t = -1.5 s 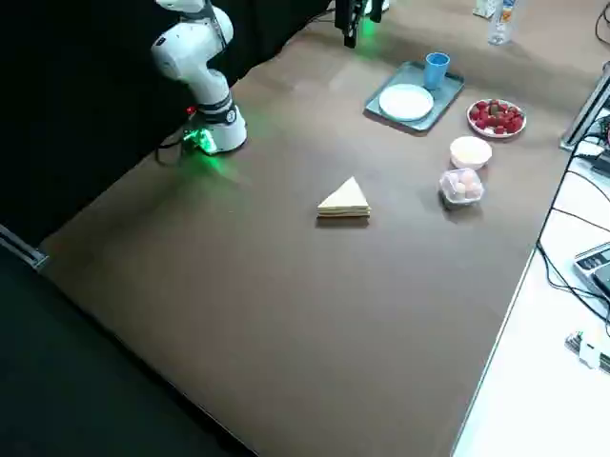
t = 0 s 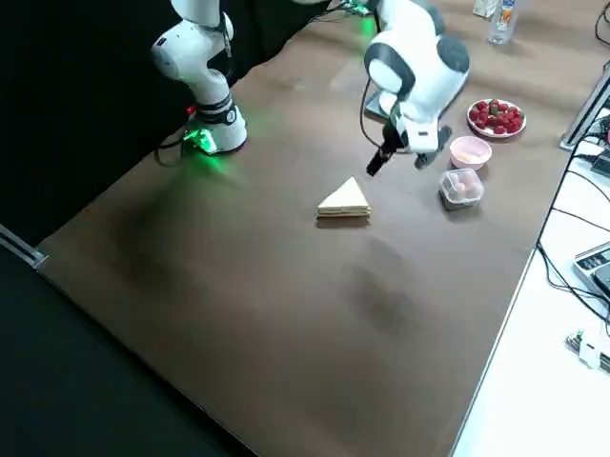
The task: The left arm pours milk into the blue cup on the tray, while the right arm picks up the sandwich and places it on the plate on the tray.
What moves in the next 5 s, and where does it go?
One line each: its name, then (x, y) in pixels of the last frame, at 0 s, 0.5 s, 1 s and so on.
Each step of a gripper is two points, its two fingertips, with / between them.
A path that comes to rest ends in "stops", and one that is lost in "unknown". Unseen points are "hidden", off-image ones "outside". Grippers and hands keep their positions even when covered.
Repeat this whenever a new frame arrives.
triangular sandwich: (344, 200) (344, 200) (344, 200) (343, 199) (340, 196) (338, 193) (353, 161) (370, 127) (387, 97) (401, 97) (410, 97)
left gripper: (371, 173)/(376, 164) (362, 185)/(367, 181) (353, 197)/(358, 197) (347, 203)/(351, 207) (345, 199)/(350, 204) (344, 195)/(348, 200) (361, 162)/(364, 167) (378, 127)/(382, 132) (395, 96)/(399, 101) (408, 93)/(412, 98) (418, 91)/(422, 95)

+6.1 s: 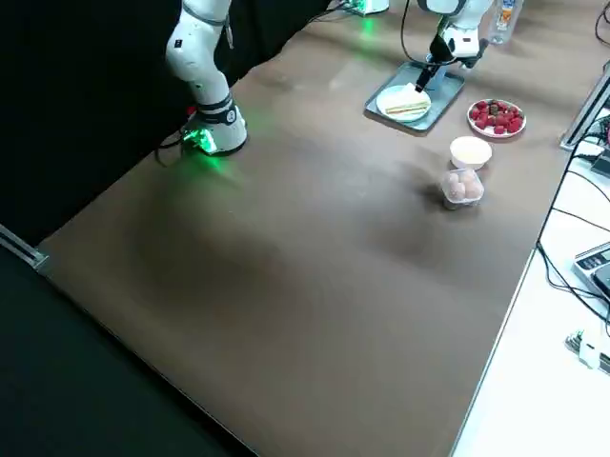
milk carton: hidden hidden hidden hidden (456, 9) (449, 17) (448, 25) (448, 32) (457, 26) (473, 9) hidden
left gripper: (418, 89)/(424, 87) (404, 85)/(415, 72) (390, 80)/(406, 57) (378, 66)/(398, 42) (367, 51)/(389, 26) stops
right gripper: outside outside outside outside (447, 2)/(468, 6) (441, 9)/(462, 15) (439, 17)/(461, 23) (440, 24)/(462, 30) outside outside outside

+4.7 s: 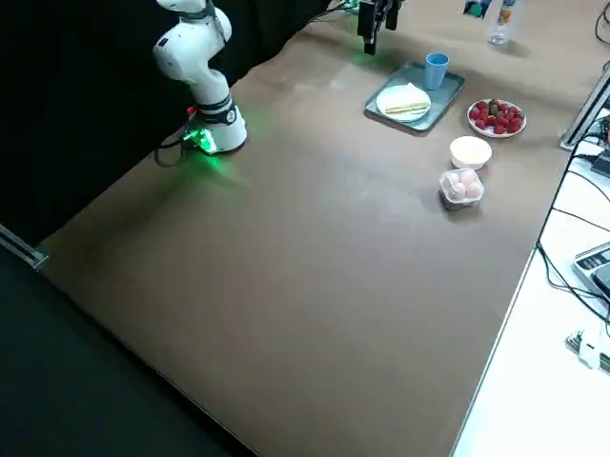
milk carton: (478, 4) hidden hidden hidden hidden hidden (493, 4) stops

